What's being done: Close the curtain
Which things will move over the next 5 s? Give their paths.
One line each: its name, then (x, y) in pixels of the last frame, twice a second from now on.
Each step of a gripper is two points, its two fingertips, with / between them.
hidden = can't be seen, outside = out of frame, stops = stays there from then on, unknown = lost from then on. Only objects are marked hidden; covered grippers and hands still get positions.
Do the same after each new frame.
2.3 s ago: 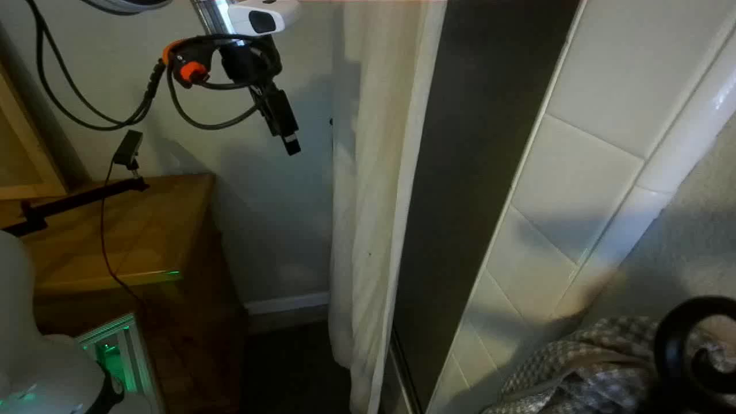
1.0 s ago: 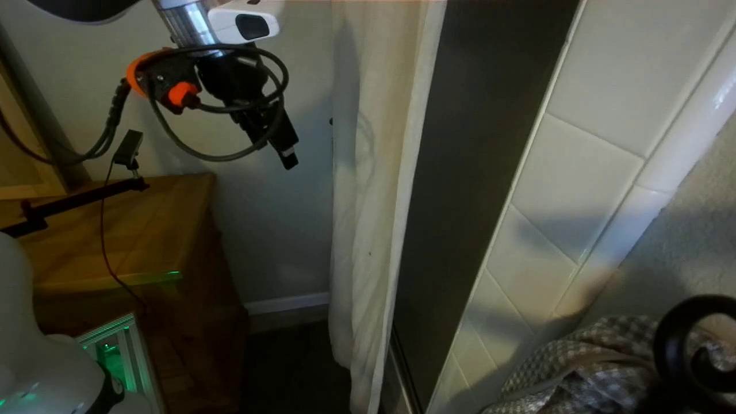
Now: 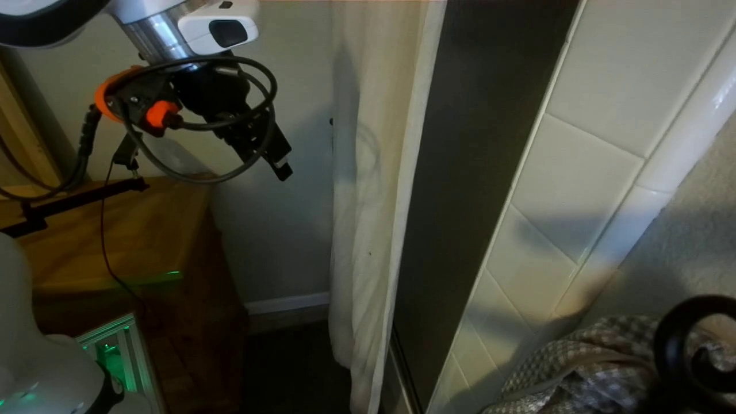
black robot gripper: (286, 177)/(283, 162) (295, 184)/(292, 168) (346, 206)/(338, 185) (368, 209)/(356, 187) (384, 209)/(371, 186) (399, 197)/(385, 175) (407, 181)/(393, 162) (419, 182)/(402, 163) (432, 203)/(412, 180) (425, 219)/(406, 194) (419, 211)/(400, 189)

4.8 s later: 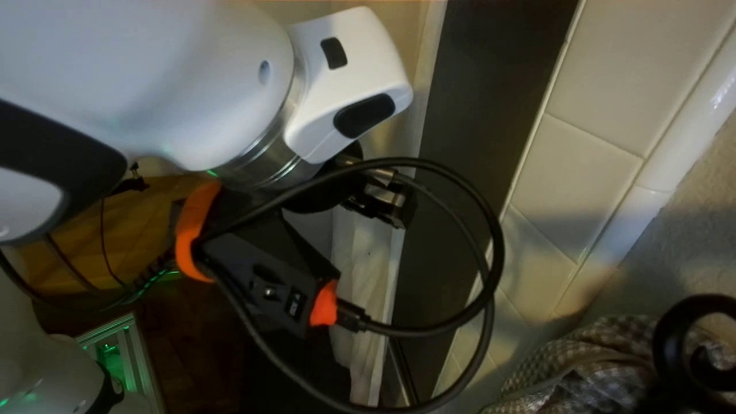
white shower curtain: (376, 184) (376, 184) (376, 184) (376, 184) (376, 184) (387, 187) (405, 193) (429, 198) (441, 198) (443, 198) (451, 198)
black robot gripper: (409, 220)/(393, 195) (432, 197)/(410, 178) (444, 184)/(420, 169) (439, 184)/(421, 173) (434, 184)/(423, 176) (444, 210)/(436, 203) (463, 253)/(457, 245) (519, 290)/(511, 280) (541, 326)/(532, 317) (539, 330)/(529, 321) (537, 355)/(528, 346)

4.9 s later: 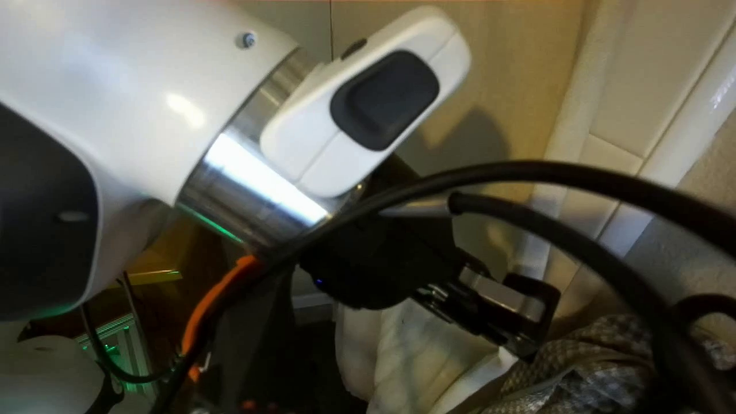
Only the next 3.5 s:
white shower curtain: (449, 198) (455, 199) (429, 195) (384, 186) (394, 187) (372, 191) (391, 184) (388, 184)
black robot gripper: (536, 351)/(527, 342) (545, 377)/(528, 362) (511, 386)/(484, 362) (419, 372)/(392, 346) (348, 316)/(333, 295) (332, 221)/(321, 201) (338, 159)/(328, 142) (337, 158)/(328, 140)

